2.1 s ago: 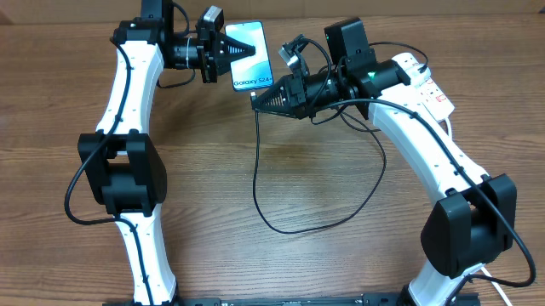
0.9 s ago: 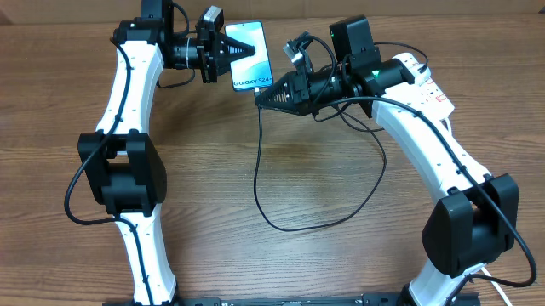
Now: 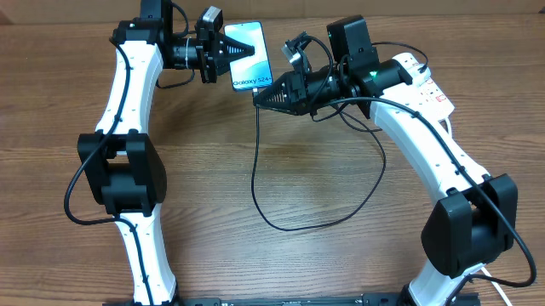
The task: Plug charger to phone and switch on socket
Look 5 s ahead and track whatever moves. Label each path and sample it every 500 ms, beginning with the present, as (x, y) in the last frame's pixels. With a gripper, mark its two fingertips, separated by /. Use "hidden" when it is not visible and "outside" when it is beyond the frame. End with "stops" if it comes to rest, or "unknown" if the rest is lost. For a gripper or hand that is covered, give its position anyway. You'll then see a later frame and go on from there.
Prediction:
Galaxy smartphone with blue screen: (249, 56) (248, 56) (248, 56) (248, 57) (248, 58) (249, 59) (248, 60) (244, 62) (240, 64) (241, 78) (248, 106)
black charging cable: (339, 133) (337, 133) (337, 132) (337, 132) (339, 133) (340, 134) (340, 135) (339, 135) (339, 136) (337, 141) (335, 149)
robot's left gripper: (253, 53)/(253, 53) (253, 53)/(253, 53) (253, 53)/(253, 53) (253, 54)/(253, 54) (253, 55)/(253, 55) (256, 58)/(256, 58) (256, 60)/(256, 60) (256, 60)/(256, 60) (265, 66)/(265, 66) (241, 84)/(241, 84) (254, 113)/(254, 113)
robot's right gripper: (258, 102)/(258, 102) (257, 102)/(257, 102) (256, 101)/(256, 101) (256, 99)/(256, 99) (257, 100)/(257, 100) (259, 101)/(259, 101) (263, 99)/(263, 99) (263, 97)/(263, 97) (259, 84)/(268, 99) (283, 95)/(309, 115) (302, 98)/(332, 115)

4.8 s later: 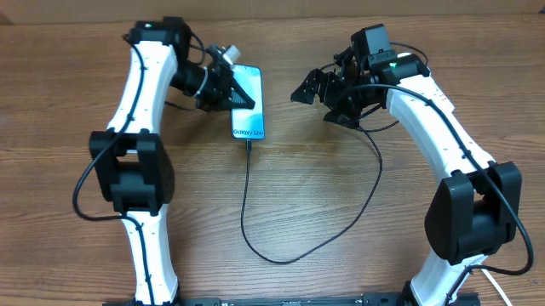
Galaxy smartphone with blue screen: (247, 102) (251, 114) (273, 117) (270, 121) stops
robot's left gripper: (251, 106)/(251, 106) (257, 116)/(257, 116) (276, 119)/(276, 119) (265, 123)/(270, 121) (244, 123)/(258, 120) (209, 78)/(238, 74) (192, 59)/(233, 54) stops
robot's right gripper: (296, 99)/(326, 116) (306, 97)/(337, 114) (307, 99)/(338, 116) (307, 99)/(338, 116) (327, 100)/(363, 116) (415, 64)/(453, 86) (444, 70)/(478, 91) (436, 80)/(469, 99) (433, 80)/(465, 100) (434, 82)/(464, 103) (430, 82)/(459, 103)

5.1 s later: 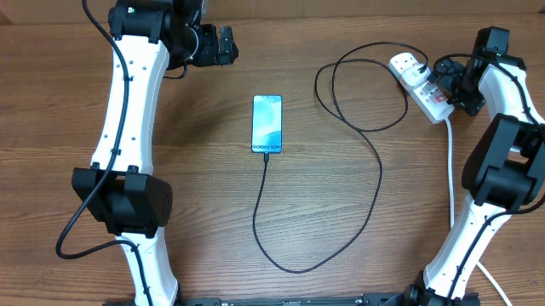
robot's right gripper: (431, 82)/(459, 104) (427, 84)/(454, 107) (428, 96)/(456, 121) (469, 83)/(509, 119) (436, 150)/(481, 180) (436, 167)/(484, 195) (436, 175)/(480, 193) (411, 171)/(449, 178) (400, 167)/(436, 168) (392, 170)/(430, 169) (391, 171)/(431, 169)

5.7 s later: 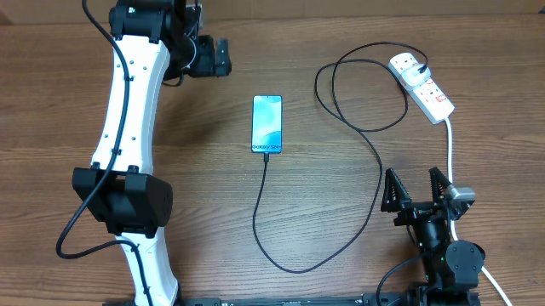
robot's left gripper: (183, 74)/(225, 70) (161, 109)/(208, 107) (154, 145)/(201, 145) (157, 155)/(203, 158) (148, 167)/(194, 169) (142, 183)/(187, 180) (131, 183)/(177, 177) stops

